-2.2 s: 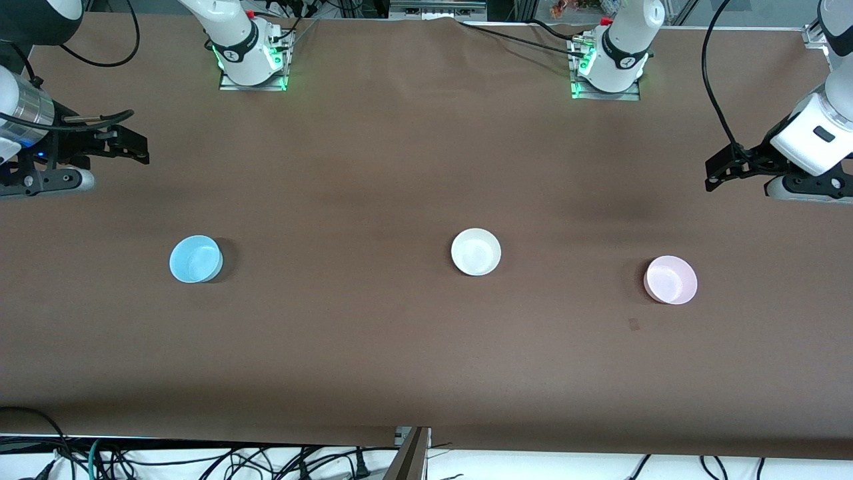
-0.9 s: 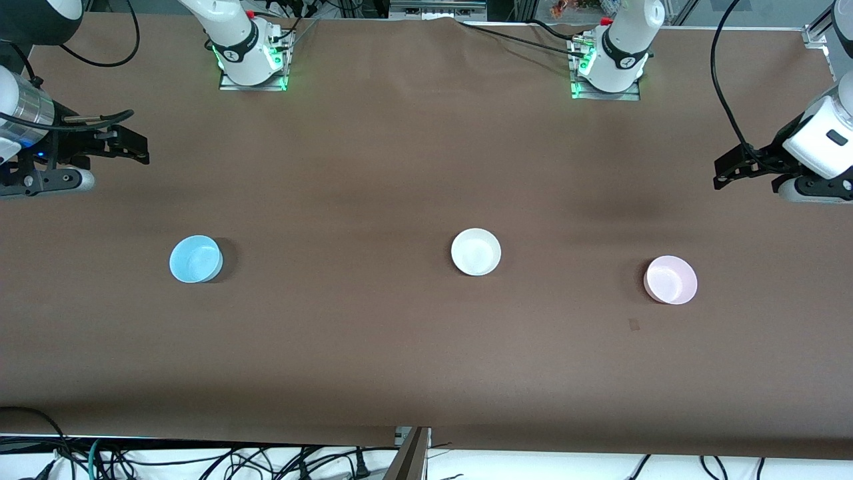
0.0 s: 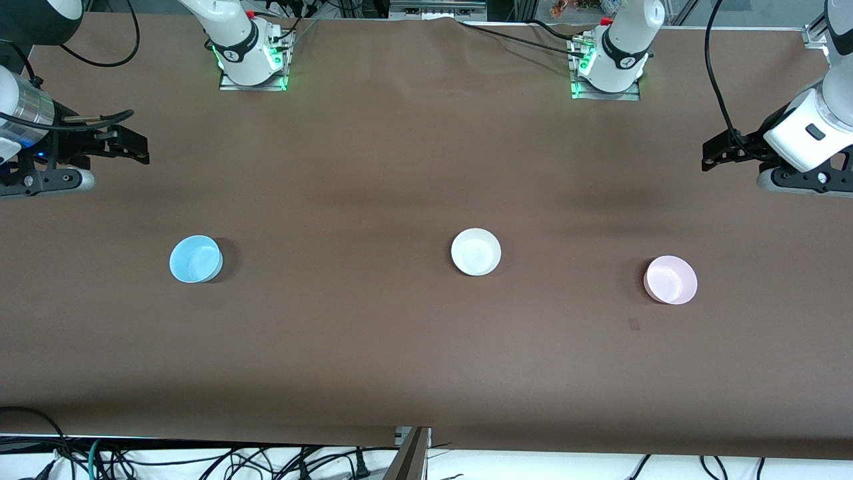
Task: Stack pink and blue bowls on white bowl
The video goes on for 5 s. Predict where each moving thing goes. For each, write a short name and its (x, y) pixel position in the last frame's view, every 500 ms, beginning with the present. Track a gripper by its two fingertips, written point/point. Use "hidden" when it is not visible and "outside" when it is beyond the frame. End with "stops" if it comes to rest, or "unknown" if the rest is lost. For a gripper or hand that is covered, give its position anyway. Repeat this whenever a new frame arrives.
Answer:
pink bowl: (670, 280) (670, 280) (670, 280) (670, 280) (673, 280) (665, 279) (626, 277) (545, 269) (495, 261) (481, 256) (477, 252)
robot's left gripper: (705, 166)/(758, 170) (721, 203)/(764, 216) (698, 281)/(736, 291) (690, 294)/(725, 307) (688, 290)/(701, 298) (692, 295)/(693, 296) (642, 291)/(644, 292) (561, 275)/(562, 275) (507, 258)/(508, 258) (502, 256)/(503, 256) (498, 254)/(499, 254)
robot's right gripper: (90, 164)/(144, 159) (90, 164)/(144, 159) (90, 165)/(144, 160) (94, 168)/(148, 162) (91, 172)/(146, 166) (97, 187)/(151, 181) (111, 211)/(159, 207) (130, 242)/(171, 242) (145, 244)/(180, 244) (155, 257)/(187, 257) (159, 260)/(185, 259)

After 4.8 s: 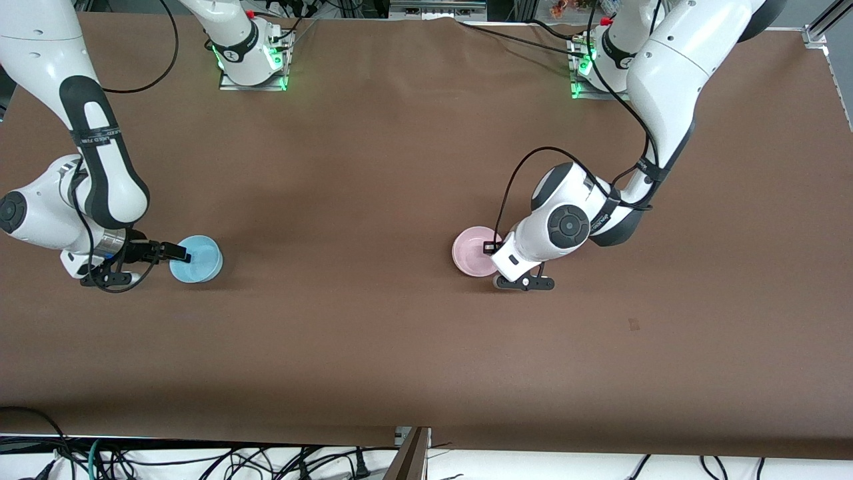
blue bowl: (196, 259) (196, 259) (202, 258) (229, 255) (319, 254) (414, 251) (454, 249) (466, 246) (477, 244) (478, 246) (477, 252)
robot's left gripper: (498, 254)/(499, 254) (494, 254)/(501, 254) (490, 256)/(522, 258) (569, 253)/(612, 251) (665, 247)/(714, 252) (716, 200)/(776, 206) (696, 166)/(753, 171) (705, 167)/(762, 171) (714, 175)/(769, 177) stops
robot's right gripper: (157, 260)/(187, 258) (168, 262)/(180, 262) (176, 260)/(177, 259) (206, 259)/(206, 259) (296, 258)/(297, 258) (393, 248)/(394, 248) (434, 242)/(434, 242) (449, 239)/(450, 240) (454, 240)/(455, 240) (455, 242)/(456, 242) (448, 242)/(462, 244)

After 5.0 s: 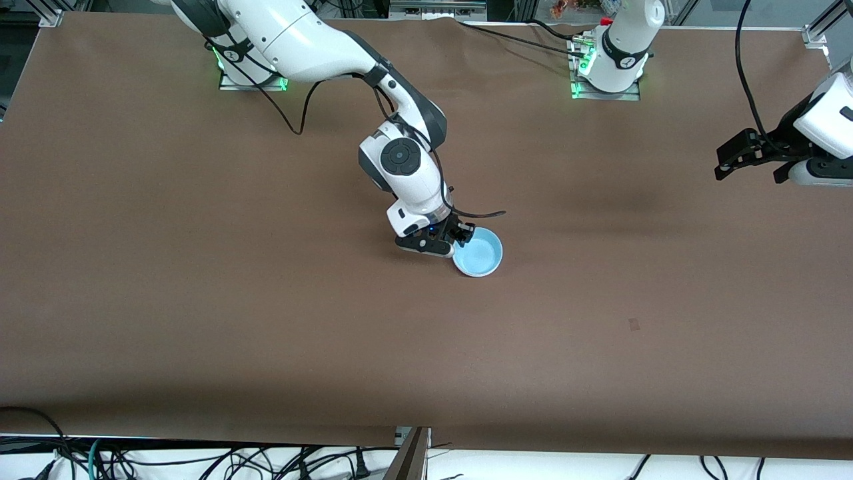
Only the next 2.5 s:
robot's right gripper: (449, 242)/(461, 244) (403, 247)/(441, 252) (273, 262)/(317, 255) (146, 235)/(195, 228) (95, 189)/(148, 186) (54, 173)/(111, 172)

